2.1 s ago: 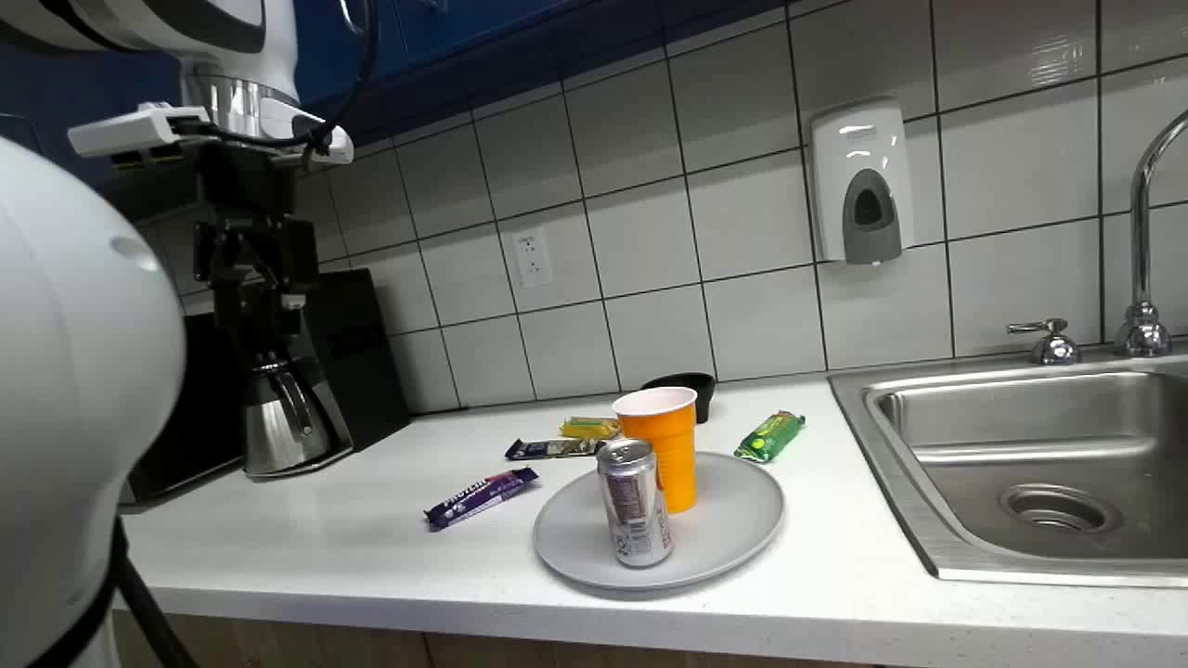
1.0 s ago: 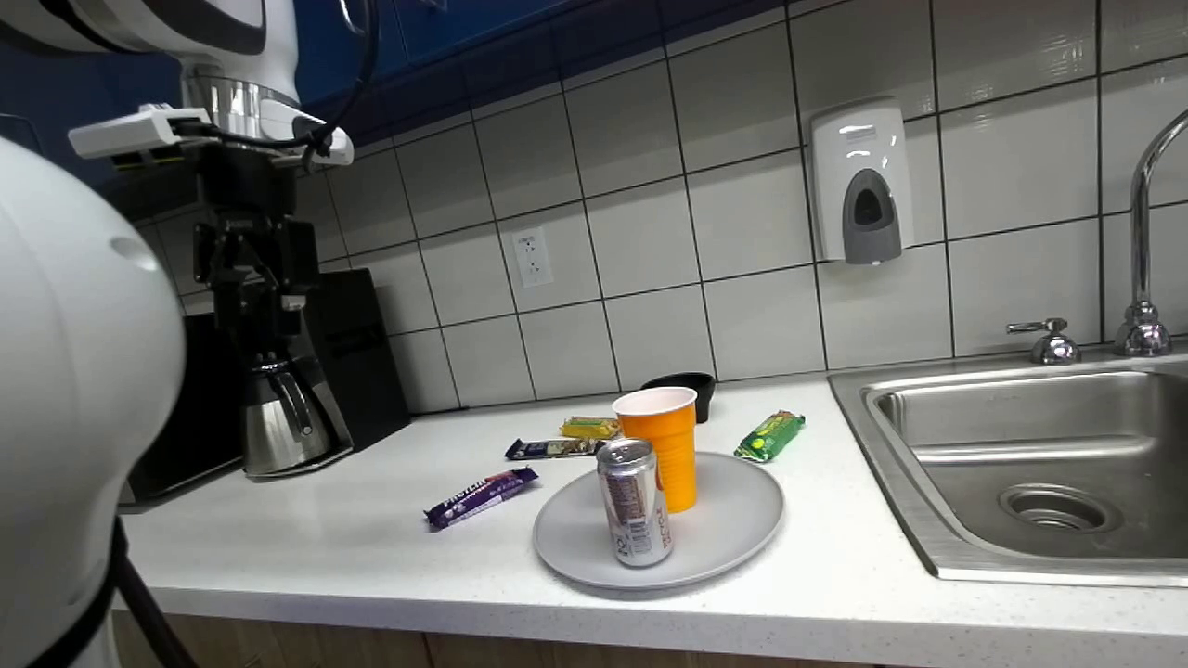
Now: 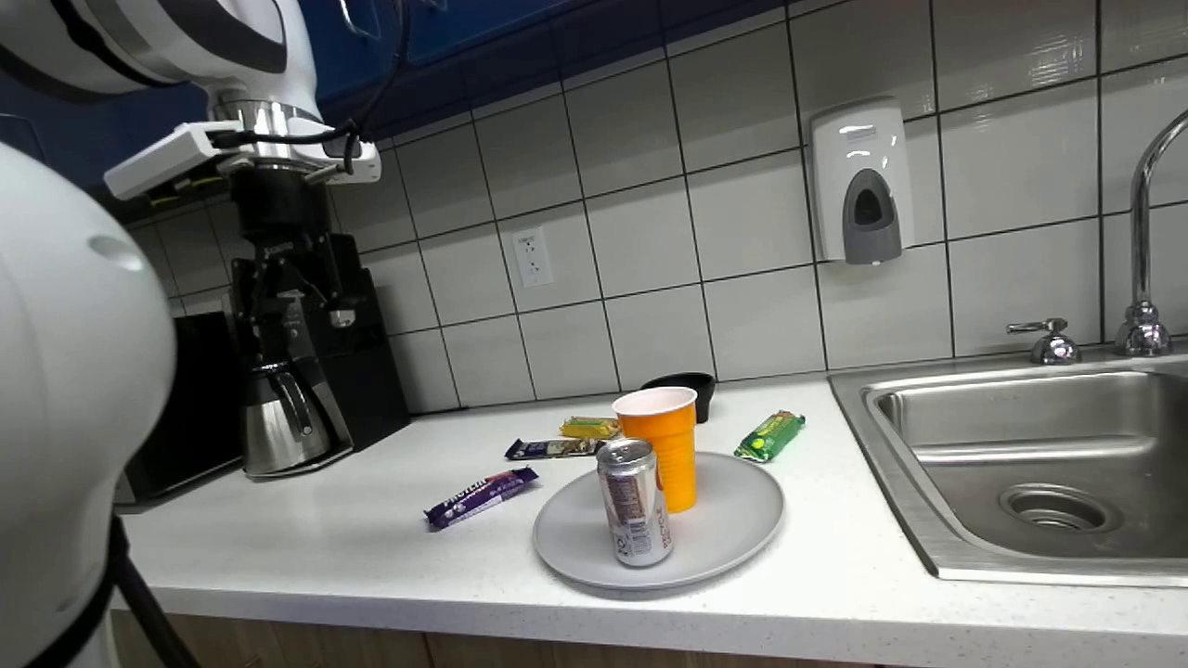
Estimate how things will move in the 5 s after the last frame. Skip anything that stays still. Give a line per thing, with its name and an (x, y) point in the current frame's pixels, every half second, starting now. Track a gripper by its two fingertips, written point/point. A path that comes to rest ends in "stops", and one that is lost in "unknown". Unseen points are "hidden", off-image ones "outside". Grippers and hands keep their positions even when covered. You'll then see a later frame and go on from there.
gripper: (344, 352)/(280, 360) (400, 342)/(339, 353) (470, 331)/(399, 338) (541, 335)/(450, 338) (542, 335)/(451, 338) (546, 349)/(454, 352) (587, 374)/(494, 381) (635, 409)/(543, 414) (662, 435)/(570, 439) (676, 455)/(585, 459) (683, 465)/(592, 468)

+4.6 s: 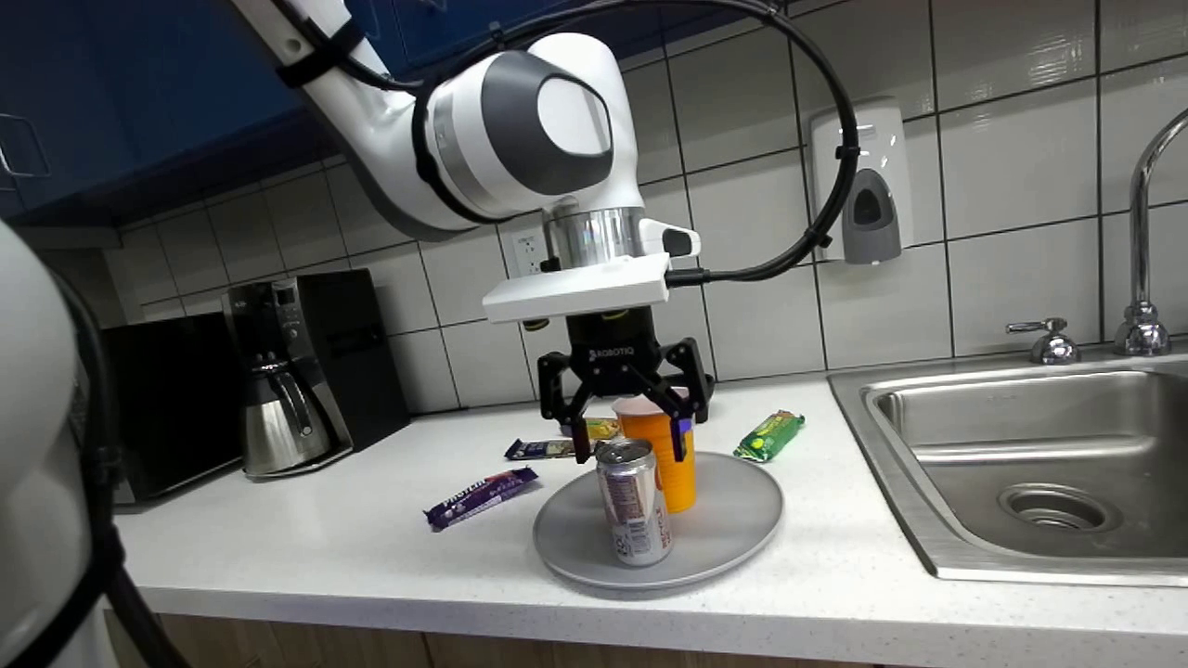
silver soda can: (633, 503) (633, 503) (635, 503) (637, 503) (637, 497) (640, 463) (670, 433) (722, 430) (781, 439) (819, 472) (848, 509)
gripper: (678, 457)/(587, 461) (683, 466)/(593, 470) (683, 476)/(592, 479) (668, 488)/(605, 490) (666, 487)/(605, 489) (666, 448)/(608, 452) (692, 418)/(632, 422) (752, 408)/(687, 410) (818, 421)/(744, 420) (866, 471)/(785, 465) (889, 502)/(806, 492)

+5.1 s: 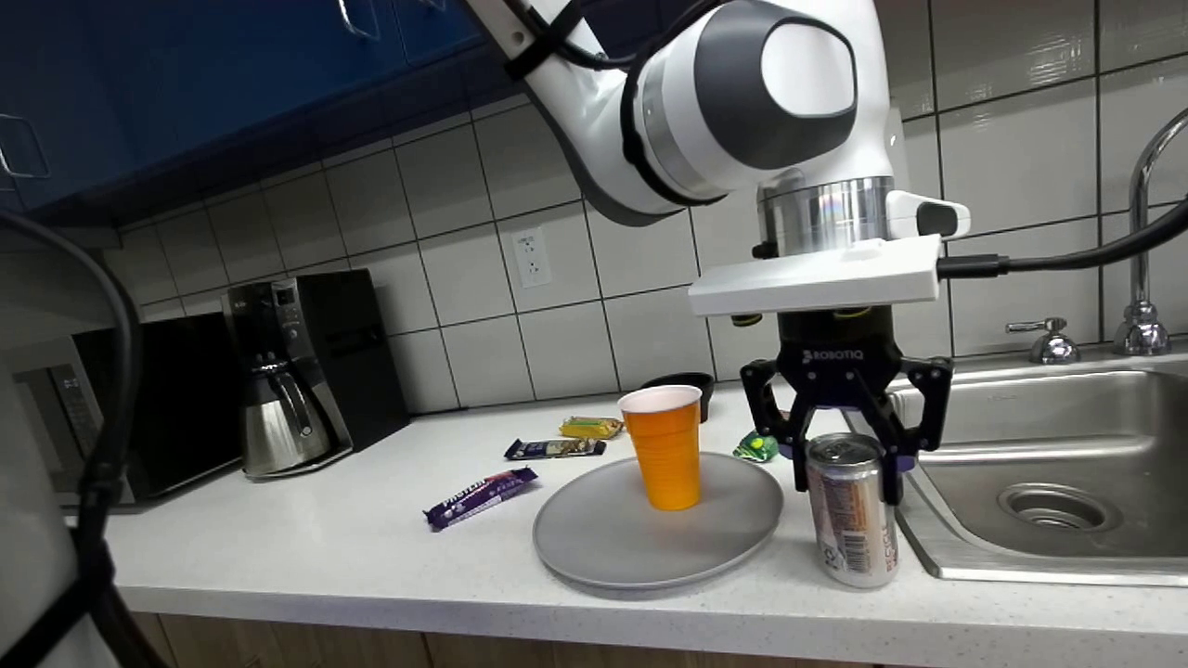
gripper: (892, 503)/(810, 493) (907, 500)/(813, 489) (927, 472)/(802, 463) (908, 395)/(789, 399) (826, 342)/(726, 354) (732, 347)/(649, 360) (683, 369)/(605, 380) (664, 400)/(588, 408) (653, 420)/(577, 424) stops

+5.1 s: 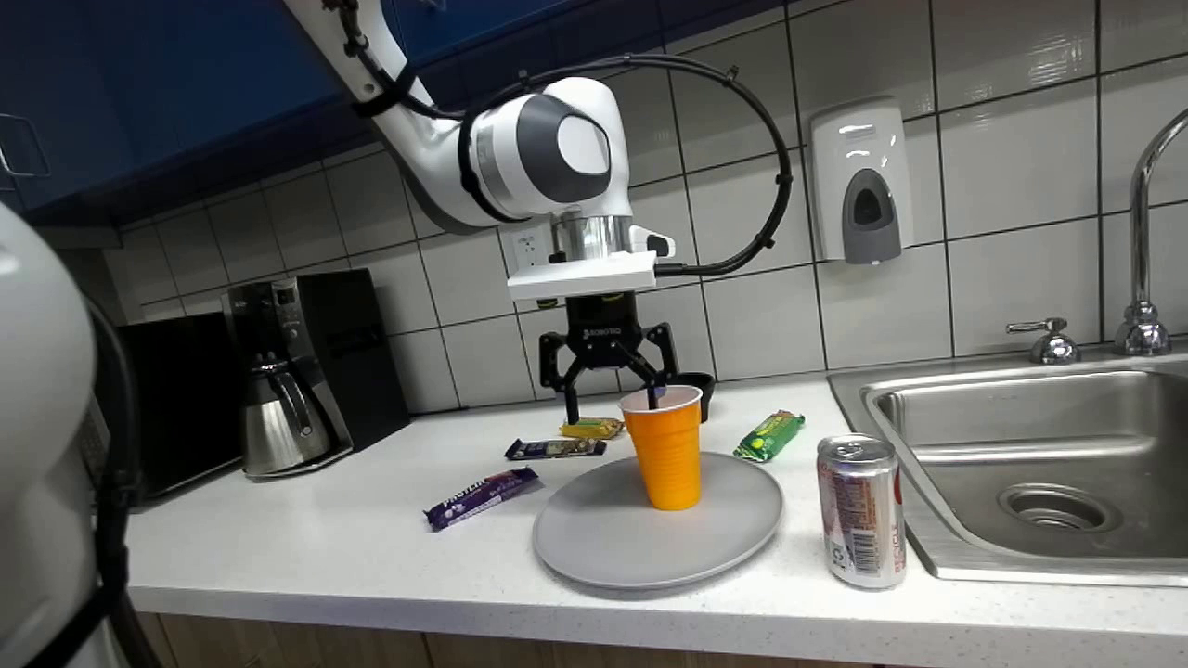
orange plastic cup: (665, 447) (665, 447) (665, 447) (665, 447) (666, 447) (674, 443) (663, 421) (628, 405) (585, 393) (545, 388) (506, 397)
gripper: (653, 420)/(577, 424) (653, 420)/(578, 426) (657, 420)/(581, 428) (650, 425)/(594, 431) (629, 432)/(619, 434) (638, 427)/(634, 427) (630, 406)/(627, 406) (595, 393)/(592, 394) (555, 383)/(552, 384) (516, 379)/(513, 380) (477, 383)/(474, 384)

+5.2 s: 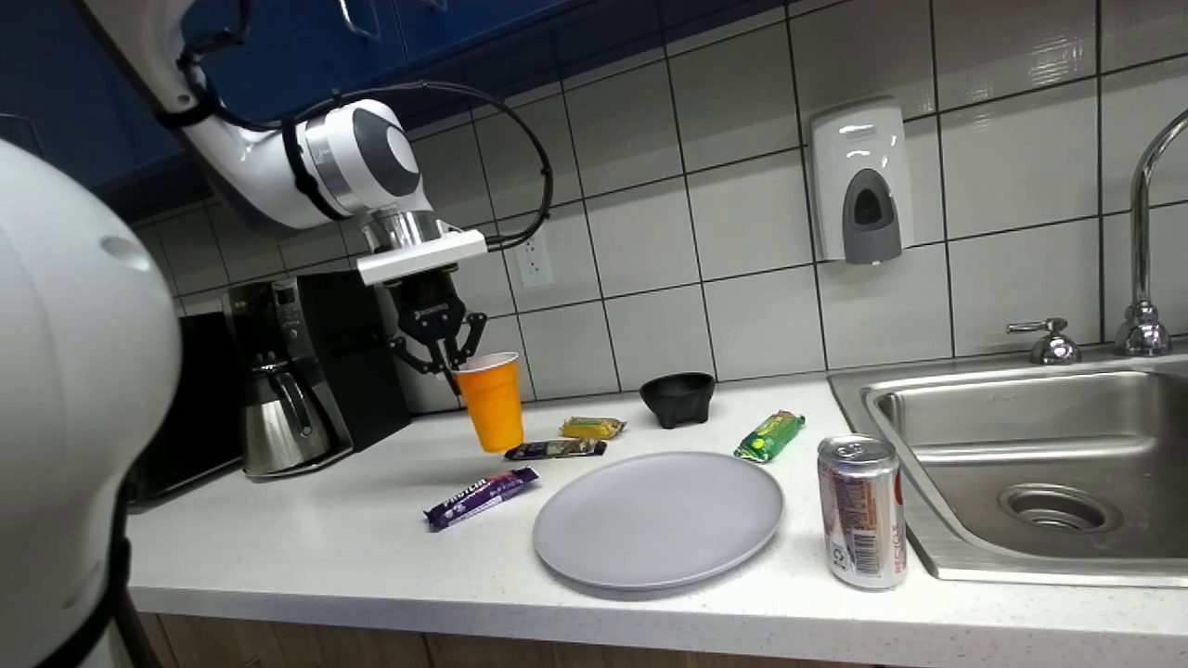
orange plastic cup: (490, 401) (462, 422) (440, 435) (425, 444) stops
gripper: (463, 391)/(460, 392) (435, 411)/(432, 412) (409, 423)/(406, 424) (396, 435)/(393, 436) (403, 434)/(387, 441) (416, 407)/(366, 427) (427, 371)/(369, 393) (450, 366)/(391, 387) (464, 378)/(399, 391) (471, 384)/(404, 395) (471, 387)/(404, 397)

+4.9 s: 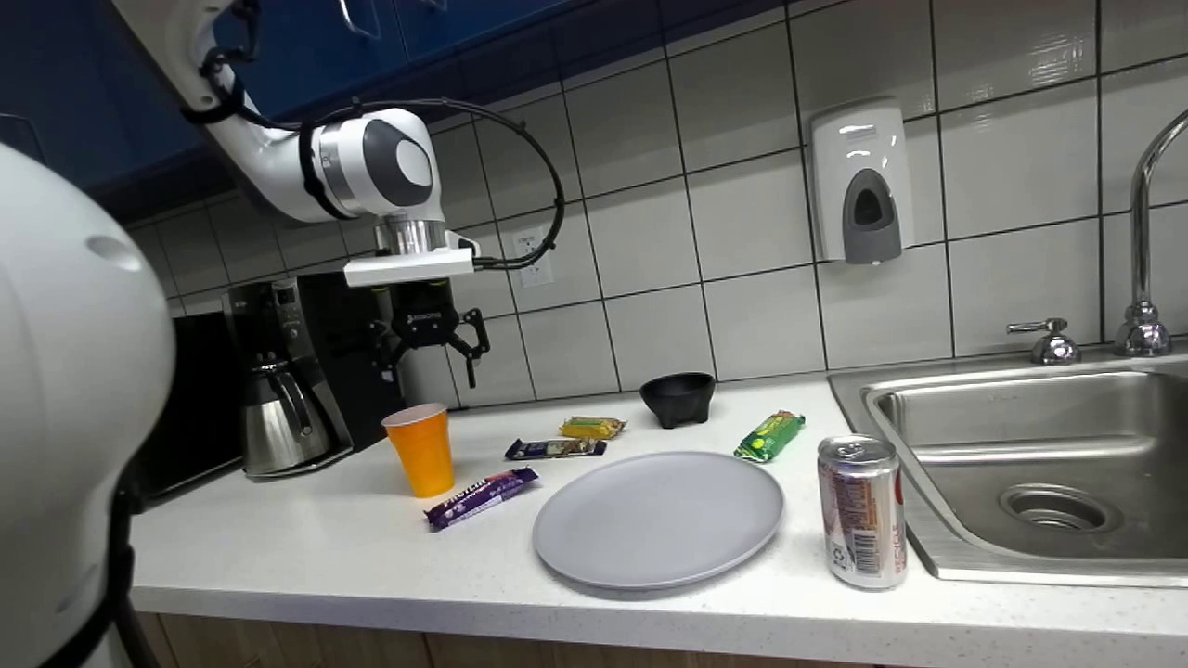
gripper: (470, 385)/(404, 396) (472, 392)/(408, 402) (474, 403)/(414, 412) (467, 424)/(417, 430) (461, 442)/(423, 443) (464, 458)/(433, 456) (474, 467)/(446, 461) (482, 483)/(457, 474) (485, 494)/(461, 483) (488, 498)/(471, 490) (483, 498)/(478, 496)

